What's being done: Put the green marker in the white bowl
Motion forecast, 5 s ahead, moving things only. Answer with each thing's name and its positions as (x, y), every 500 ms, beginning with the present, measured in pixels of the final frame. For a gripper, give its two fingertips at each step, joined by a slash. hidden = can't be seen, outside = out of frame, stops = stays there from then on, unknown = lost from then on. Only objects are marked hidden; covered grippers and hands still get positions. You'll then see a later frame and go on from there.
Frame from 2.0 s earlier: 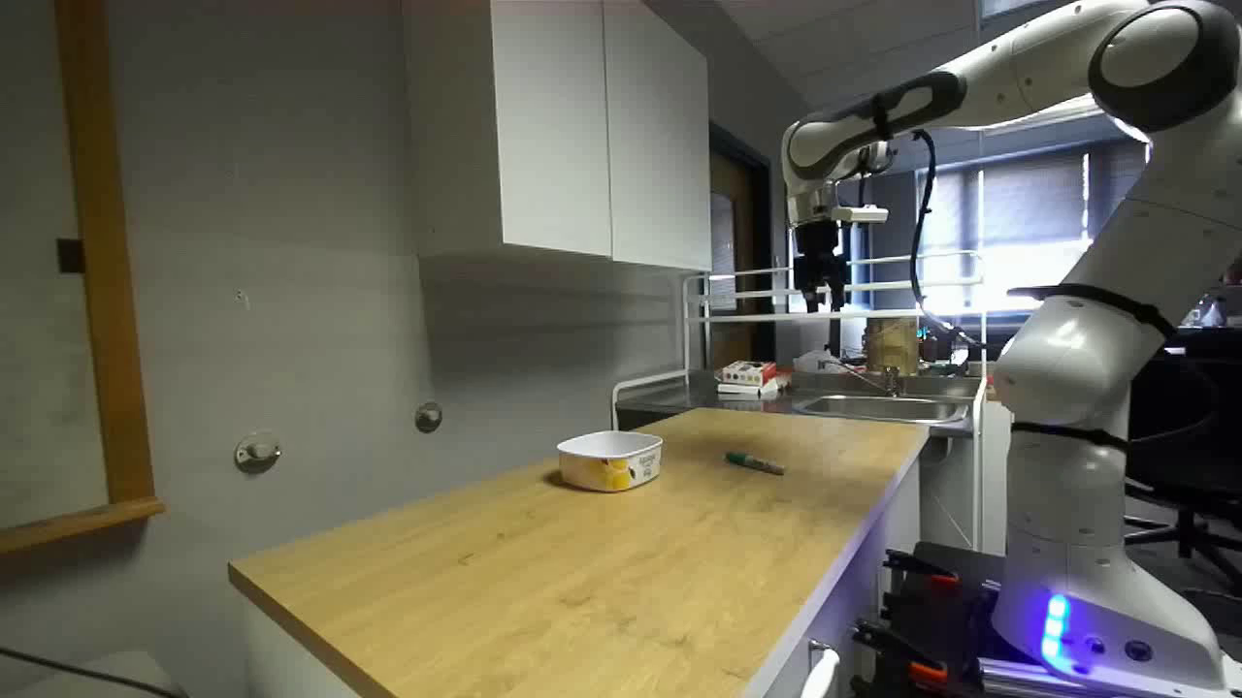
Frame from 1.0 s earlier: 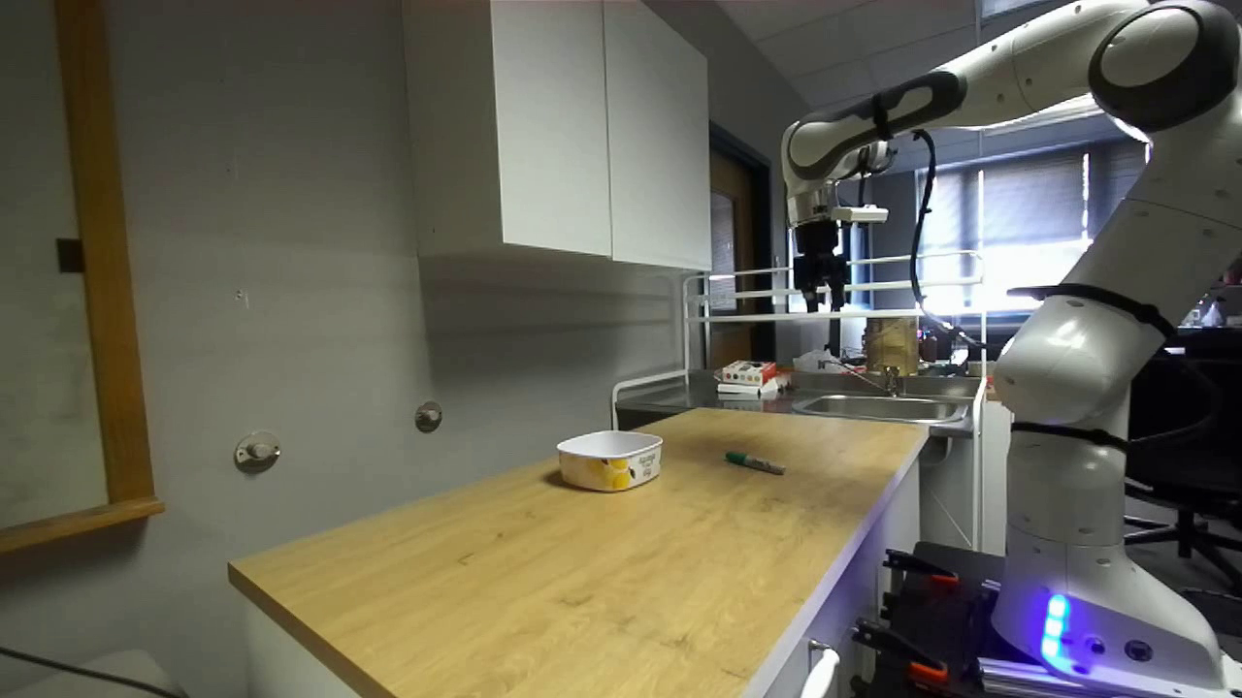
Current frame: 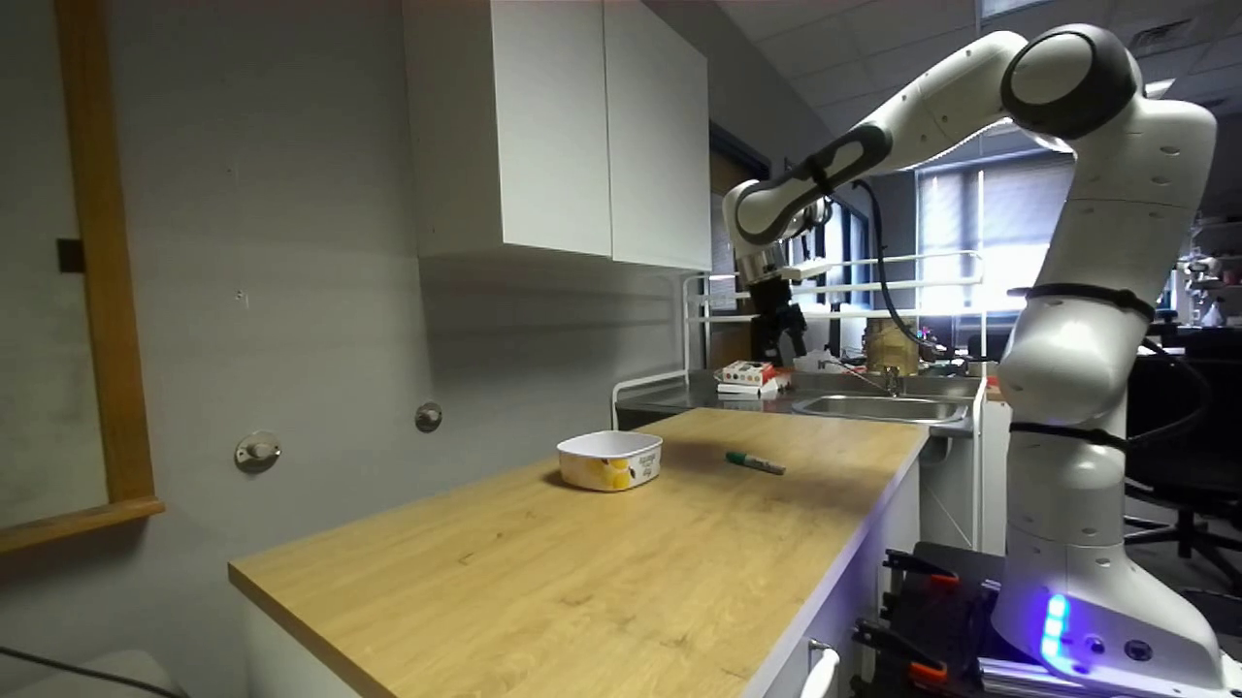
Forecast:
green marker: (755, 463) (755, 463) (755, 463) (755, 463) (755, 463) (756, 463) (760, 460) (764, 458) (763, 442) (750, 393) (721, 376)
gripper: (802, 354)/(780, 365) (795, 400)/(776, 415) (792, 431)/(772, 442) (776, 446)/(756, 456) (765, 447)/(745, 456) (767, 453)/(748, 463) (769, 458)/(756, 464) (764, 456)/(760, 458) (763, 443)/(759, 445) (748, 392)/(744, 394) (719, 381)/(716, 384)

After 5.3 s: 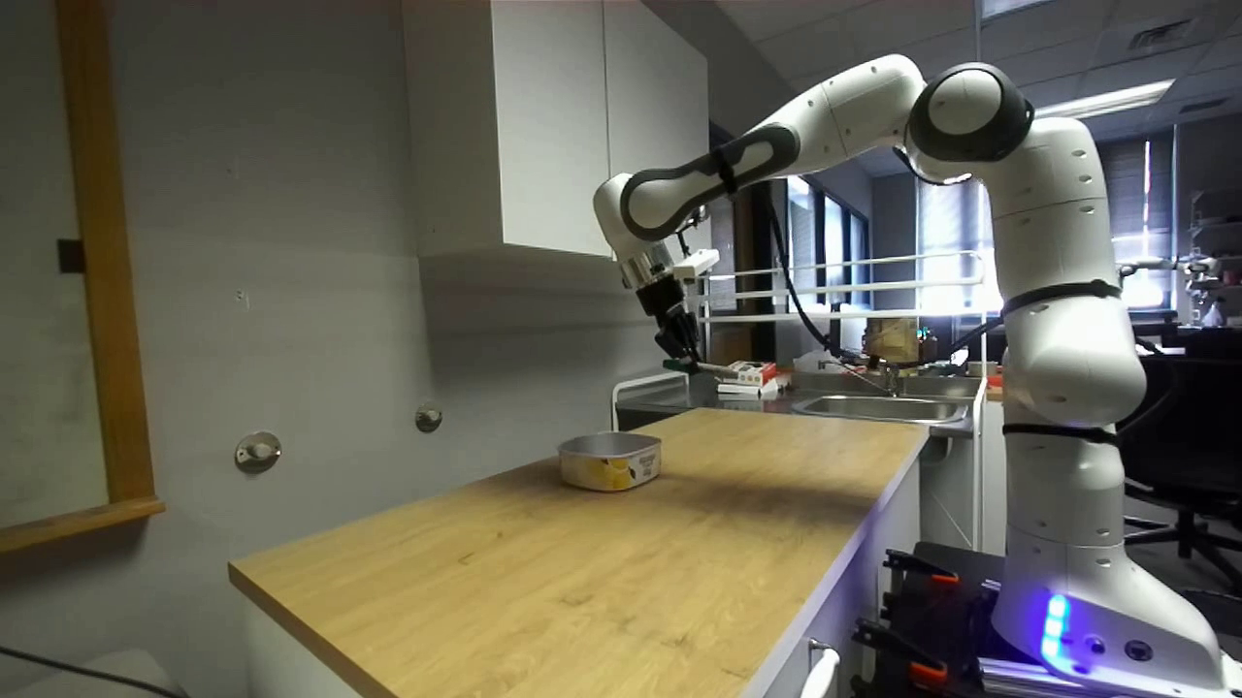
green marker: (701, 366) (670, 357) (668, 368) (674, 383) (679, 399) (664, 400) (648, 401) (646, 407) (650, 436) hidden hidden
gripper: (698, 368)/(695, 372) (666, 352)/(663, 356) (661, 372)/(659, 376) (677, 396)/(675, 400) (677, 403)/(674, 406) (657, 391)/(655, 394) (646, 399)/(644, 402) (643, 406)/(641, 410) (649, 398)/(646, 409) (651, 383)/(646, 402) (654, 357)/(645, 374)

